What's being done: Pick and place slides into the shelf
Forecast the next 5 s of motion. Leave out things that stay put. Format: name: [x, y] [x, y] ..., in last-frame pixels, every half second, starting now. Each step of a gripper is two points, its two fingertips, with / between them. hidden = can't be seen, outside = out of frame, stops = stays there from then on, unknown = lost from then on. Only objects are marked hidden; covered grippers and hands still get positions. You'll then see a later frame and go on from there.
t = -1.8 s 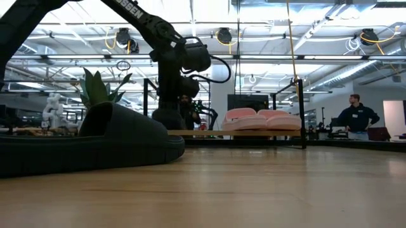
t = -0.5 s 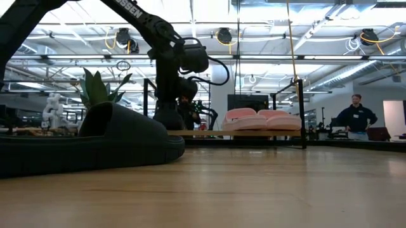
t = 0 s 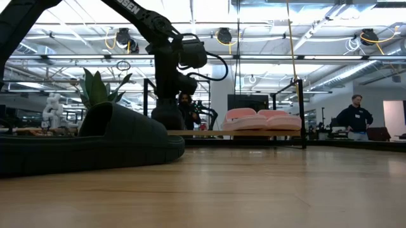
robot's left gripper: [168, 115]/[168, 117] [168, 115]/[169, 119] [170, 117]/[170, 121] [170, 118]/[170, 122] [170, 119]/[171, 123] [169, 116]/[171, 124] [169, 114]/[172, 123] [170, 111]/[172, 121] [170, 107]/[170, 117] [174, 75]/[177, 81] [105, 31]/[101, 33]

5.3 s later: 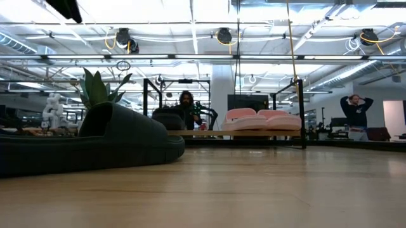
black slide: [92, 144] [92, 144] [92, 144] [92, 144] [92, 144] [92, 144] [93, 142] [95, 140] [95, 142] [96, 141] [94, 109]
robot's left gripper: [78, 23]/[67, 19] [67, 28]/[51, 26] [64, 27]/[43, 23] [37, 21]/outside [82, 69]/[35, 84] [115, 95]/[82, 118] [129, 101]/[116, 112] [134, 111]/[134, 112] [138, 112]/[133, 116] [145, 110]/[134, 119] [149, 127]/[145, 133]

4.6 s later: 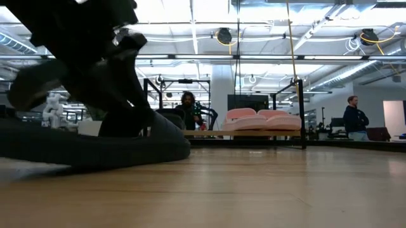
black slide: [96, 141] [93, 102] [160, 45] [210, 69] [213, 90] [206, 101] [205, 106] [205, 109] [203, 116] stops
robot's left gripper: [148, 113]/[138, 122] [143, 118]/[142, 120] [178, 41]/[178, 41] [219, 64]/[219, 64] [214, 90]/[214, 90] [207, 98]/[207, 98] [205, 108]/[205, 108] [208, 106]/[208, 106] [205, 117]/[205, 117] stops

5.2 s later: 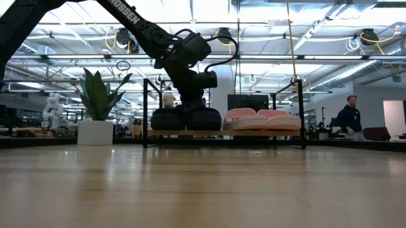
robot's left gripper: [206, 116]/[206, 119] [204, 114]/[205, 120] [204, 113]/[206, 120] [204, 109]/[207, 120] [208, 101]/[211, 113] [204, 101]/[206, 113] [200, 103]/[203, 114] [201, 104]/[204, 115] [203, 104]/[207, 114] [205, 102]/[209, 113] [170, 40]/[174, 44]

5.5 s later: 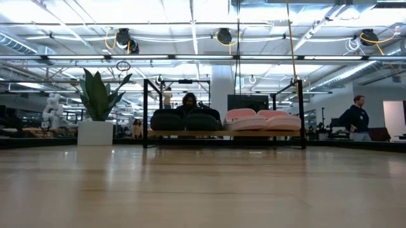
robot's left gripper: outside outside [87, 45]/[89, 29] [90, 22]/[92, 4] [89, 38]/[92, 23] [98, 45]/[99, 29] [106, 51]/[108, 39] [102, 74]/[104, 62] [100, 89]/[102, 78] stops
robot's right gripper: outside outside outside outside [316, 18]/[318, 29] [316, 24]/[318, 34] [314, 17]/[312, 29] [323, 24]/[317, 37] [312, 61]/[307, 73] [310, 71]/[306, 81] [310, 72]/[306, 82]

